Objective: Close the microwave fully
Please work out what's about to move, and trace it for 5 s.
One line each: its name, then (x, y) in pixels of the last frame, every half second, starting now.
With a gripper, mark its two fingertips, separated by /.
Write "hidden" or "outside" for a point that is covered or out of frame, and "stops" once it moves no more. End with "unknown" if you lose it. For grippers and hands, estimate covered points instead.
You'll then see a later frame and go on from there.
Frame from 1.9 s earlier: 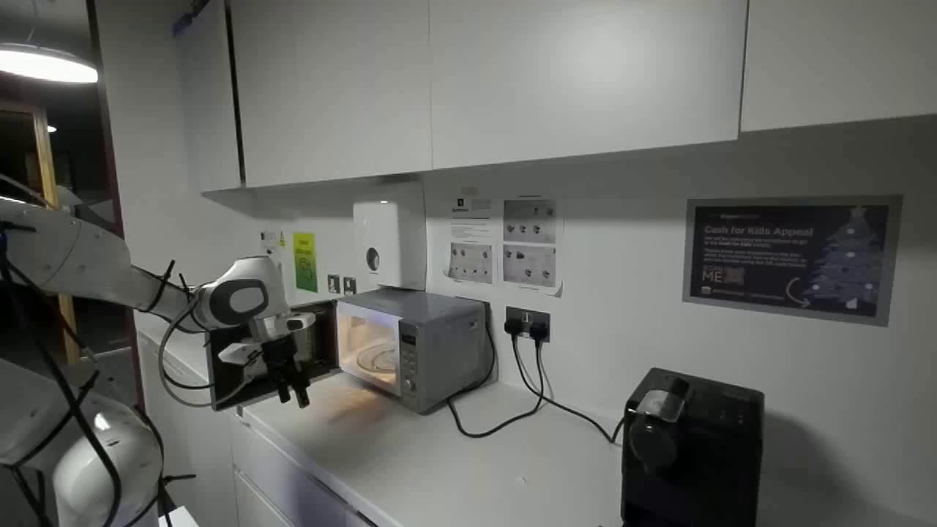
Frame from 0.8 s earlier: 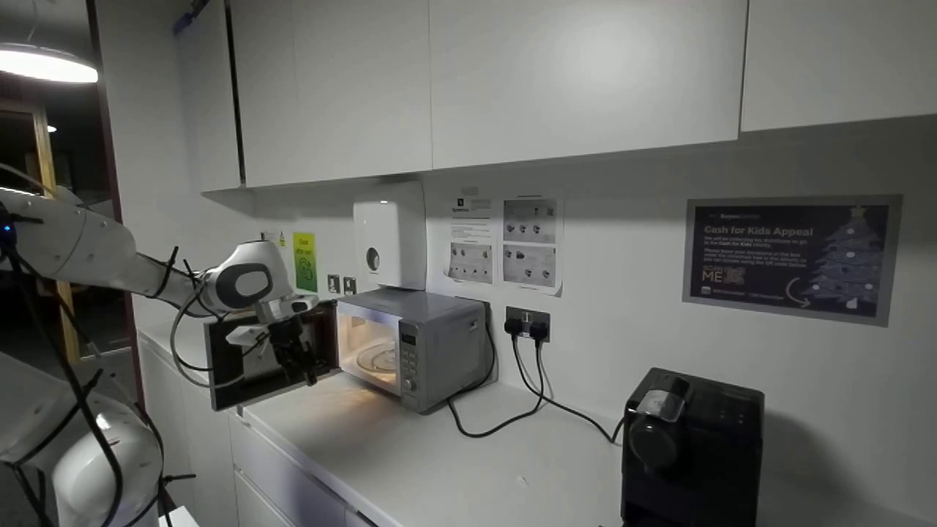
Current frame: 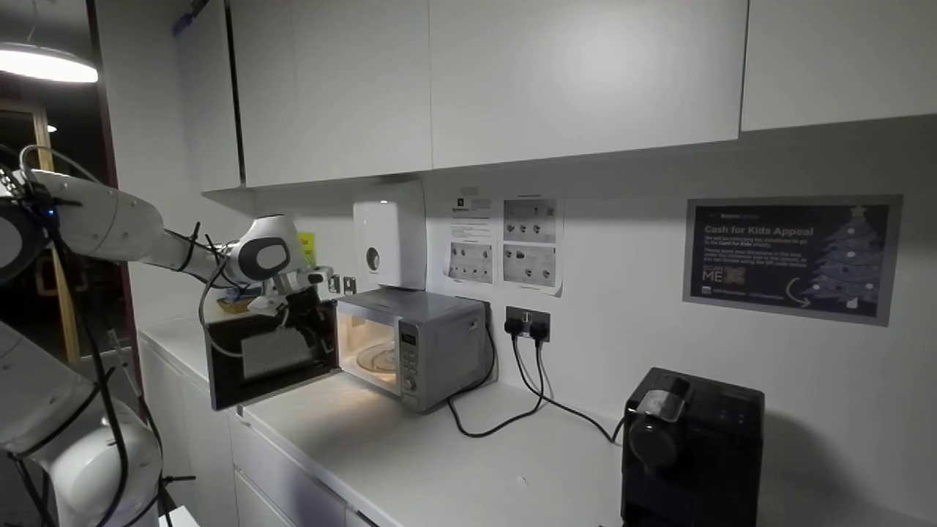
gripper: (331, 350)/(313, 346) (337, 325)/(321, 321) (335, 310)/(320, 305) (324, 307)/(307, 302) (315, 301)/(297, 297) (307, 298)/(289, 293) (297, 298)/(278, 293) (287, 298)/(276, 295) (282, 299)/(281, 299) (286, 307)/(286, 307) (286, 312)/(286, 312)

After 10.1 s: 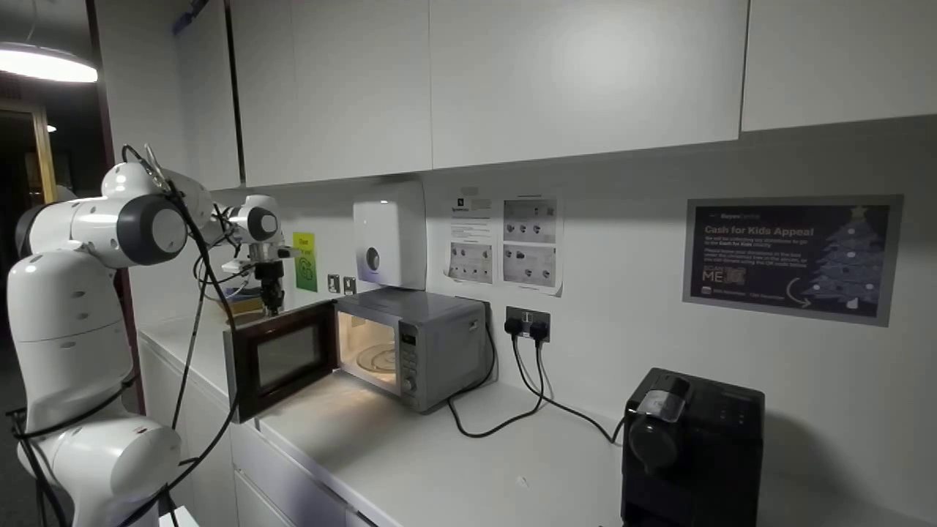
microwave door: (281, 359) (281, 359) (284, 360) (285, 360) (288, 361) (290, 362) (292, 362) (295, 363) stops

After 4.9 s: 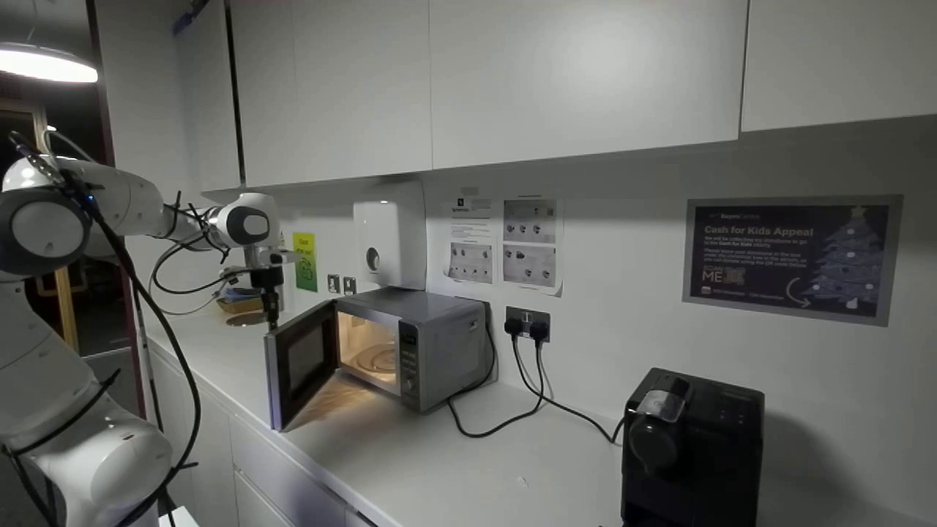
microwave door: (300, 363) (301, 363) (302, 363) (305, 363) (306, 363) (309, 363) (311, 363) (313, 363) (316, 363) stops
gripper: (275, 335)/(275, 335) (274, 337)/(274, 337) (274, 340)/(274, 340) (275, 343)/(275, 343) (276, 345)/(276, 345) (280, 347)/(280, 346) (283, 347)/(283, 346) (286, 347)/(286, 347) (293, 347)/(293, 347) (300, 349)/(300, 349) (305, 351)/(305, 350)

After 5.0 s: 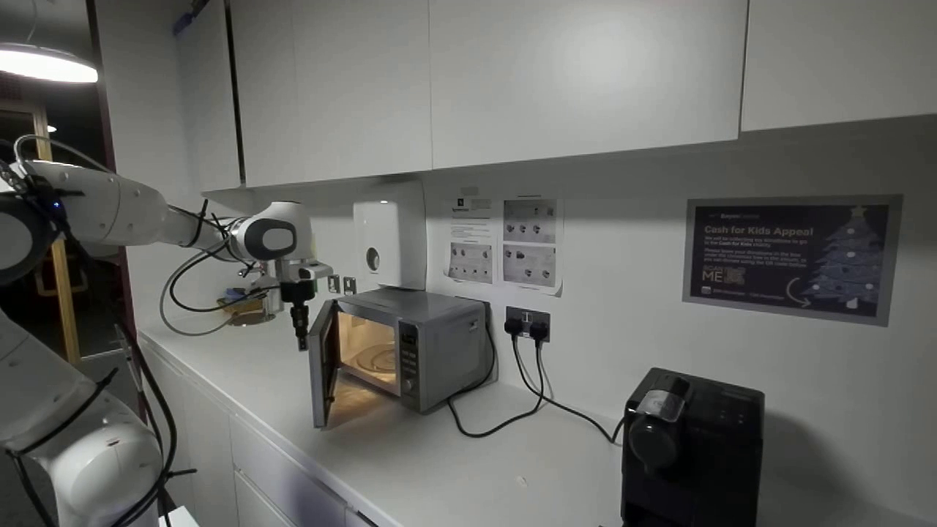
microwave door: (324, 363) (328, 363) (332, 362) (336, 362) (338, 362) (342, 361) (345, 359) (348, 359) stops
gripper: (305, 351)/(305, 350) (313, 350)/(313, 350) (321, 348)/(321, 348) (327, 345)/(327, 345) (332, 345)/(332, 345) (338, 345)/(337, 345) (345, 342)/(345, 342) (352, 339)/(352, 339) (357, 339)/(357, 339) stops

